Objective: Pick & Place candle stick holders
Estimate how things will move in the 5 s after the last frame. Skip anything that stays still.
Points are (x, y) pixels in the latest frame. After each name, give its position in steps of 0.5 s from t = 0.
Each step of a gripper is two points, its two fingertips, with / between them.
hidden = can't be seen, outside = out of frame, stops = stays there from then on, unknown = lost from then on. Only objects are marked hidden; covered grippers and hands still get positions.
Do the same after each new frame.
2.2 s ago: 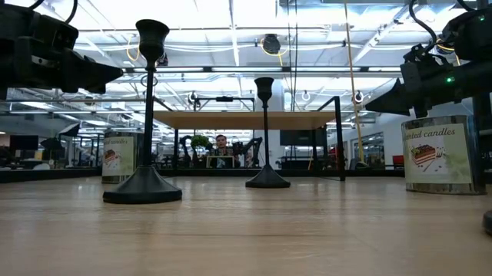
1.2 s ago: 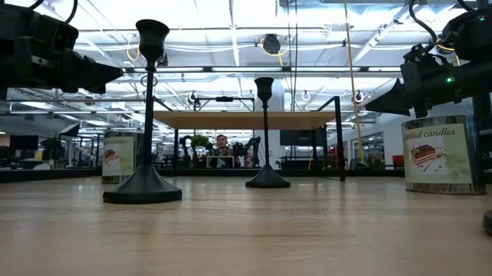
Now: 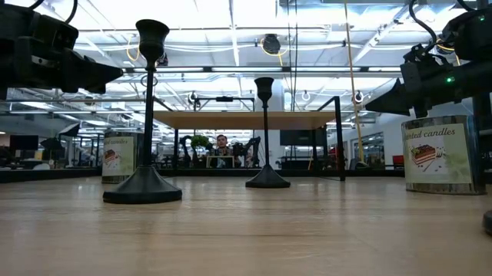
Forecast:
robot's left gripper: (121, 72)/(119, 72) (121, 72)/(119, 72) (121, 72)/(119, 72) (121, 72)/(119, 72) (123, 71)/(120, 71) (123, 67)/(120, 66) (119, 48)/(115, 45) (115, 42)/(99, 31) (130, 56)/(111, 45) (162, 106)/(144, 96) (168, 97)/(150, 90)
robot's right gripper: (369, 108)/(370, 109) (369, 108)/(370, 109) (369, 108)/(370, 109) (369, 108)/(370, 109) (369, 108)/(370, 109) (369, 108)/(370, 109) (369, 107)/(369, 108) (366, 96)/(367, 97) (365, 91)/(366, 92) (363, 77)/(363, 82) (363, 74)/(363, 79)

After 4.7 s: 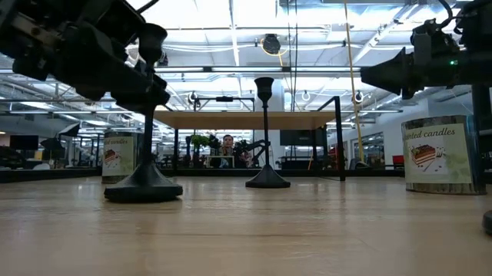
black candlestick holder: (146, 113) (147, 112) (228, 40) (210, 47) (197, 67) (191, 89) stops
robot's left gripper: (163, 97)/(142, 87) (164, 93)/(154, 89) (229, 1)/outside (210, 0)/outside (197, 70)/(197, 70) (196, 85)/(197, 85) (193, 91)/(197, 89) (179, 77)/(184, 75) (174, 42)/(178, 39) (174, 47)/(177, 42) (177, 42)/(179, 37)
robot's right gripper: (363, 76)/(363, 81) (363, 73)/(363, 78) (363, 70)/(363, 75) (363, 76)/(363, 82) (362, 78)/(363, 83) (362, 85)/(362, 91) (363, 65)/(358, 74) (359, 57)/(350, 70) (315, 79)/(310, 90) (271, 114)/(271, 122) (260, 127)/(260, 127)

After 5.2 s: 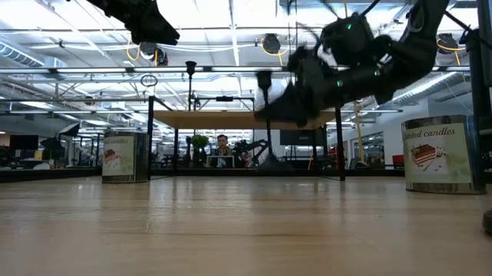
black candlestick holder: (270, 123) (276, 103) (282, 83) (291, 82) (296, 90) (299, 90) stops
robot's left gripper: (177, 43)/(179, 37) (177, 43)/(178, 37) (178, 41)/(179, 35) (178, 41)/(179, 36) (176, 44)/(178, 39) (177, 44)/(178, 38) (177, 44)/(178, 38) (176, 46)/(177, 40) (174, 50)/(177, 45) stops
robot's right gripper: (259, 111)/(259, 112) (274, 13)/(274, 13) (275, 20)/(275, 20) (284, 78)/(284, 78) (291, 90)/(291, 91) (292, 94)/(296, 95) (310, 78)/(315, 81) (338, 77)/(337, 83) outside/(446, 89) outside outside

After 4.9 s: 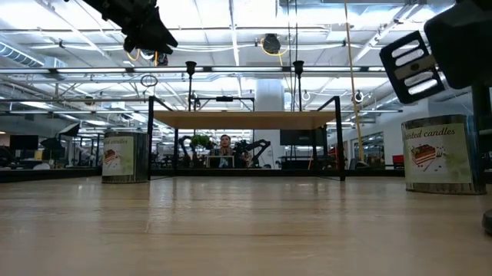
black candlestick holder: (488, 222) (488, 222) (472, 191) (397, 67) (331, 74) (265, 82) (239, 87) stops
robot's left gripper: (173, 52)/(177, 45) (173, 52)/(177, 45) (173, 52)/(177, 45) (178, 43)/(182, 36) (181, 38)/(184, 30) (181, 37)/(184, 30) (181, 37)/(184, 30) (181, 38)/(183, 31) (148, 72)/(148, 65) (122, 120)/(116, 120) (120, 136)/(111, 139)
robot's right gripper: outside outside outside outside (250, 10)/(250, 11) (238, 73)/(239, 74) (244, 85)/(245, 85) (244, 89)/(248, 90) (248, 79)/(254, 80) (273, 61)/(276, 65) (308, 57)/(308, 62)

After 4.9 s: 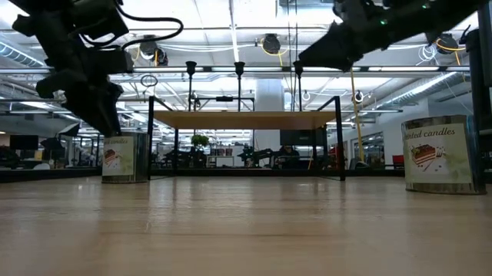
labelled scented candle jar: (125, 157) (141, 137) (180, 69) (197, 65) (186, 92) (181, 94) stops
robot's left gripper: (121, 133)/(112, 135) (117, 136)/(117, 137) (180, 9)/(180, 9) (204, 48)/(204, 48) (187, 80)/(187, 80) (190, 79)/(192, 78) (199, 67)/(201, 64) (164, 49)/(162, 44) (38, 75)/(27, 66) outside (1, 110)/(0, 110)
robot's right gripper: (303, 56)/(304, 61) (316, 63)/(316, 68) (313, 54)/(313, 60) (314, 56)/(314, 61) (317, 67)/(317, 72) (317, 67)/(317, 71) (317, 67)/(317, 71) (317, 68)/(317, 72) stops

